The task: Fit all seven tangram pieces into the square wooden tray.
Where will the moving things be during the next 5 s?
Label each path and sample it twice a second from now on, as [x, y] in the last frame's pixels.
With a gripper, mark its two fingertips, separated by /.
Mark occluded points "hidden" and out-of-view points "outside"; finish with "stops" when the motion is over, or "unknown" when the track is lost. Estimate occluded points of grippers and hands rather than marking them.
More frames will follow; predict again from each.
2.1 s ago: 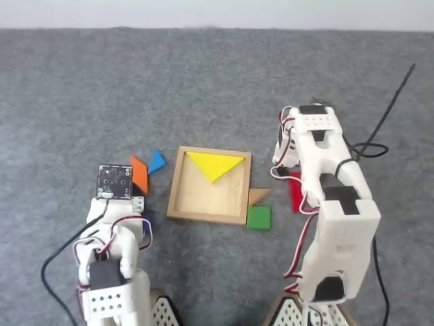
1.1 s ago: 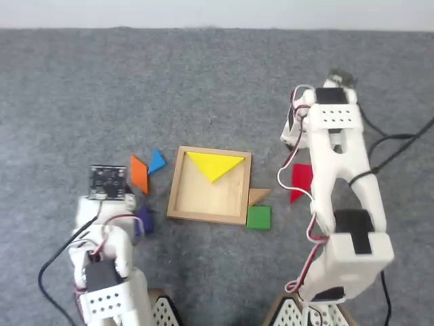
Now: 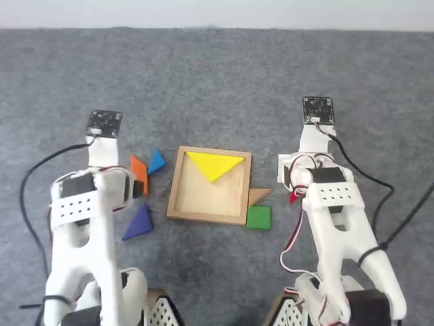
dark purple triangle: [140, 224] [140, 224] [140, 224] [140, 224] [140, 224] [140, 224] [140, 224] [140, 224] [137, 222] [133, 221] [124, 225]
left gripper: [108, 194]/[141, 194] [120, 209]/[156, 221] [125, 216]/[162, 232] [125, 216]/[162, 232] [126, 217]/[162, 233] [126, 217]/[160, 235] [127, 217]/[158, 237] [127, 217]/[157, 238] [126, 214]/[149, 230] [123, 212]/[140, 225] [113, 218]/[128, 228]

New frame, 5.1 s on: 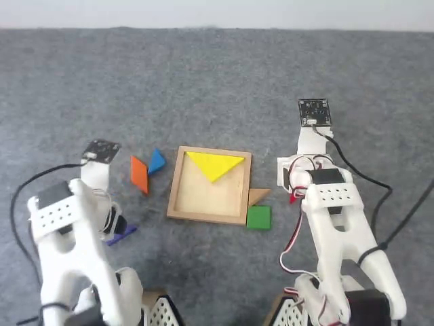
dark purple triangle: [122, 225] [121, 227] [107, 218] [102, 215] [102, 214] [105, 212] [112, 214] [112, 213] [111, 210] [113, 206] [113, 206]
left gripper: [111, 219]/[125, 229] [106, 236]/[127, 244] [97, 219]/[115, 224] [89, 208]/[106, 207] [86, 218]/[103, 213] [75, 218]/[87, 214] [75, 218]/[87, 215] [81, 217]/[94, 214] [87, 201]/[100, 197] [99, 183]/[119, 175] [97, 208]/[131, 188]

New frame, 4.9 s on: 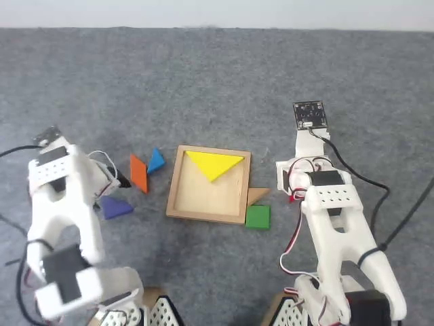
dark purple triangle: [113, 206] [113, 205] [115, 204] [116, 203] [116, 202] [116, 202] [116, 202] [110, 202] [95, 203] [89, 204] [89, 204]
left gripper: [97, 206]/[131, 186] [99, 212]/[133, 194] [104, 213]/[136, 197] [103, 202]/[128, 191] [98, 188]/[115, 184] [98, 192]/[118, 186] [105, 217]/[136, 198] [105, 217]/[130, 201] [87, 212]/[107, 201] [77, 215]/[101, 201] [74, 220]/[106, 200]

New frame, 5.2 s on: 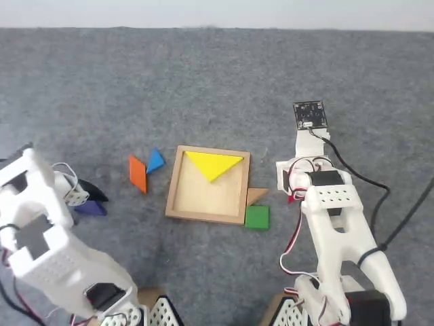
dark purple triangle: [89, 204] [89, 204] [85, 202] [75, 196] [73, 195] [73, 195] [72, 195] [72, 195] [70, 192] stops
left gripper: [73, 221]/[108, 200] [76, 217]/[104, 201] [73, 213]/[95, 201] [62, 209]/[79, 201] [57, 205]/[73, 198] [56, 204]/[85, 193] [55, 204]/[88, 194] [55, 203]/[87, 198] [55, 200]/[84, 199] [54, 197]/[86, 199] [55, 190]/[84, 197]

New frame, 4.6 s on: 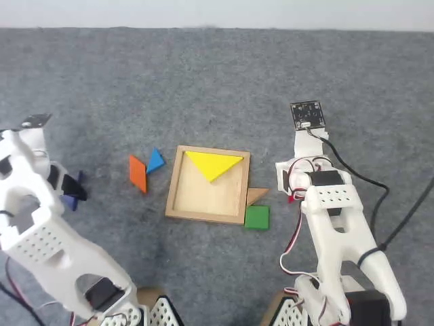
dark purple triangle: [70, 191] [70, 191] [70, 191] [71, 192] [72, 192] [72, 193] [72, 194] [74, 196] [79, 199] [82, 201] [80, 203]
left gripper: [54, 196]/[86, 199] [55, 189]/[83, 197] [56, 185]/[83, 197] [58, 185]/[83, 197] [59, 185]/[83, 197] [59, 186]/[80, 196] [59, 186]/[76, 196] [60, 187]/[74, 195] [64, 189]/[79, 197] [68, 191]/[83, 198] [68, 192]/[85, 200]

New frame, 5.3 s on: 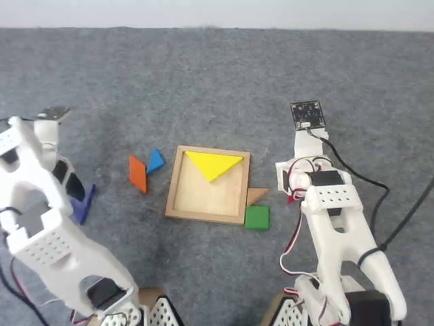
dark purple triangle: [80, 204] [74, 206] [70, 209] [69, 211] [69, 211] [68, 212] [64, 215] [62, 216] stops
left gripper: [65, 192]/[83, 200] [61, 192]/[92, 199] [60, 192]/[87, 198] [52, 196]/[81, 197] [52, 211]/[84, 211] [49, 207]/[79, 205] [49, 209]/[80, 207] [51, 208]/[77, 209] [48, 215]/[72, 215] [44, 222]/[64, 219] [45, 211]/[60, 206]

